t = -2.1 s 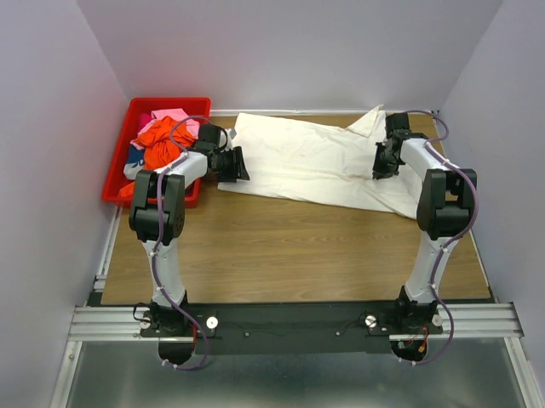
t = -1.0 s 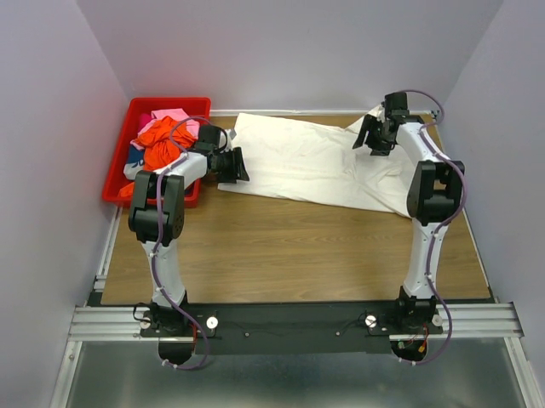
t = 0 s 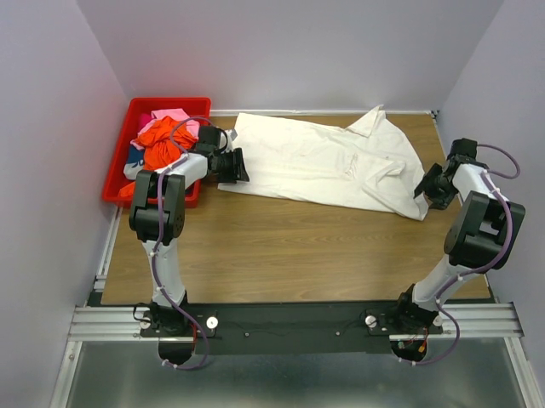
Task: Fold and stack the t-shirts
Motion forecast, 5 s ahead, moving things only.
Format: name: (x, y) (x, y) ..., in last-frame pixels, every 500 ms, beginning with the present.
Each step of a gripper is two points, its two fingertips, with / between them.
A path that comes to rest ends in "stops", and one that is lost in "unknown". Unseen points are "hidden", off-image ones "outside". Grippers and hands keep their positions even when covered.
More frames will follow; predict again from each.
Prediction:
white t-shirt: (327, 163) (327, 163) (327, 163) (328, 162) (326, 164) (326, 164) (326, 167) (328, 183) (326, 190) (326, 190) (335, 201)
robot's left gripper: (237, 181)/(249, 179) (237, 181)/(249, 180) (237, 181)/(249, 179) (237, 181)/(248, 179) (232, 182)/(245, 181) (251, 166)/(264, 166) (250, 181)/(262, 182) (248, 205)/(260, 206) (248, 187)/(261, 188) (247, 196)/(260, 197) (252, 208)/(264, 210)
robot's right gripper: (415, 197)/(429, 207) (413, 206)/(423, 212) (418, 210)/(418, 210) (427, 198)/(427, 198) (425, 196)/(444, 204) (383, 175)/(401, 183) (378, 189)/(395, 200) (394, 211)/(413, 226) (381, 169)/(401, 182) (369, 193)/(389, 204) (394, 204)/(411, 219)

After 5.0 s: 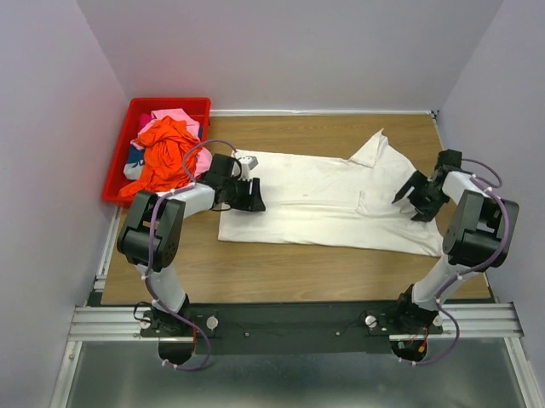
white t-shirt: (335, 201) (338, 212) stops
robot's left gripper: (252, 208)/(264, 211) (256, 224)/(268, 227) (235, 164)/(248, 163) (232, 163)/(246, 161) (233, 168)/(246, 166) (233, 170)/(246, 168) (227, 161)/(241, 159) (226, 161)/(237, 160) (230, 166)/(240, 166) (231, 167)/(235, 167) (241, 163)/(241, 163)
robot's right gripper: (394, 204)/(412, 219) (398, 214)/(416, 231) (399, 141)/(418, 154) (381, 141)/(398, 150) (369, 142)/(381, 148) (370, 141)/(376, 144) (376, 145)/(376, 145) (380, 145)/(380, 145) (379, 147)/(379, 147) (379, 150)/(379, 150) (382, 145)/(382, 145)

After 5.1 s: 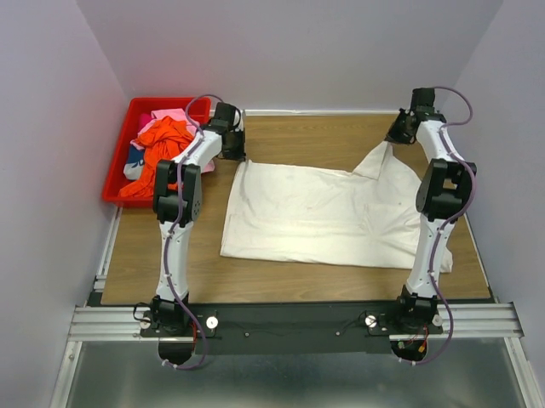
white t-shirt: (339, 213) (340, 196) (339, 187) (338, 195) (335, 199) stops
robot's left gripper: (244, 160)/(244, 160) (255, 119)/(255, 119) (248, 151)/(248, 151) (237, 152)/(237, 152) (233, 167)/(233, 167) (240, 165)/(251, 166) (261, 169)/(271, 170) (261, 176)/(272, 177) (261, 178)/(271, 179) (260, 183)/(270, 184) (260, 183)/(270, 184)
robot's right gripper: (386, 140)/(386, 140) (400, 109)/(400, 109) (402, 130)/(402, 130) (401, 164)/(401, 164) (402, 180)/(402, 180) (397, 195)/(411, 205) (355, 202)/(366, 205) (361, 213)/(374, 215) (375, 208)/(379, 208) (391, 199)/(401, 201) (364, 189)/(377, 190)

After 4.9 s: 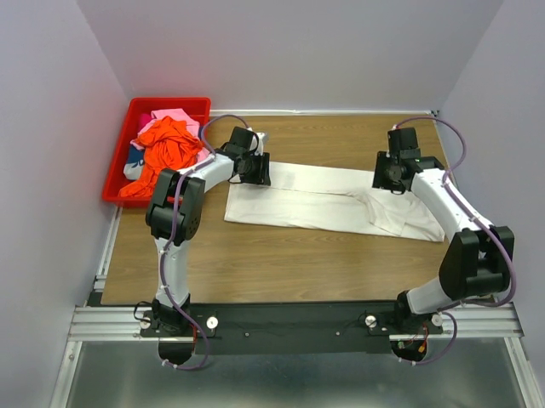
robot's right gripper: (375, 186)/(388, 187) (350, 212)/(361, 213) (363, 212)/(376, 214) (376, 203)/(386, 203) (381, 200)/(381, 200) (364, 202)/(369, 203) (378, 204)/(391, 208) (393, 221)/(400, 225) (392, 218)/(396, 221) (392, 220)/(392, 220) (397, 220)/(397, 220)

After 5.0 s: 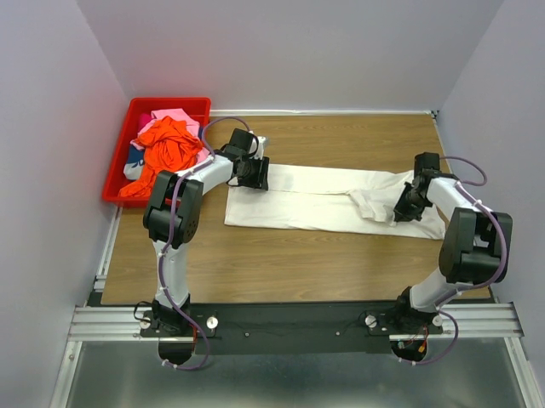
robot's right gripper: (397, 220)/(397, 220) (412, 222)/(412, 222) (406, 218)/(417, 223) (347, 206)/(358, 208) (354, 212)/(365, 214) (368, 210)/(380, 211) (372, 217)/(379, 218) (373, 215)/(376, 215) (374, 213)/(374, 213) (370, 210)/(370, 210) (360, 219)/(360, 219)

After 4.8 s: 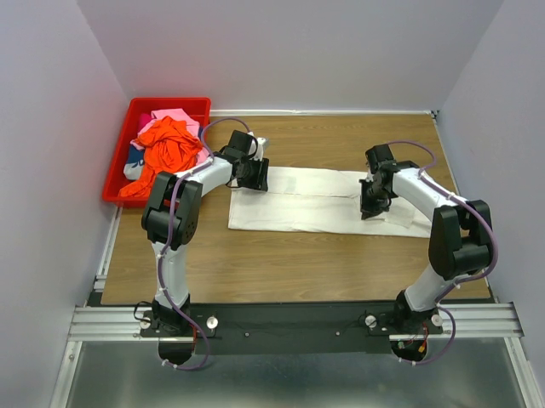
white t-shirt: (336, 202) (336, 202) (336, 202) (336, 202) (332, 191) (326, 189) (323, 189) (320, 189) (314, 194) (310, 203) (308, 204)
robot's left gripper: (257, 188)/(267, 190) (257, 188)/(267, 190) (260, 175)/(270, 177) (262, 178)/(272, 180) (252, 188)/(262, 189) (244, 198)/(255, 198) (254, 184)/(264, 185) (255, 194)/(265, 195) (266, 220)/(276, 222) (288, 247)/(296, 249) (274, 236)/(284, 239)
robot's right gripper: (363, 217)/(363, 217) (357, 220)/(357, 220) (369, 194)/(387, 198) (390, 193)/(406, 201) (385, 165)/(400, 172) (375, 148)/(390, 155) (385, 153)/(399, 160) (371, 162)/(383, 168) (348, 146)/(361, 152) (311, 139)/(323, 143) (310, 140)/(325, 145)

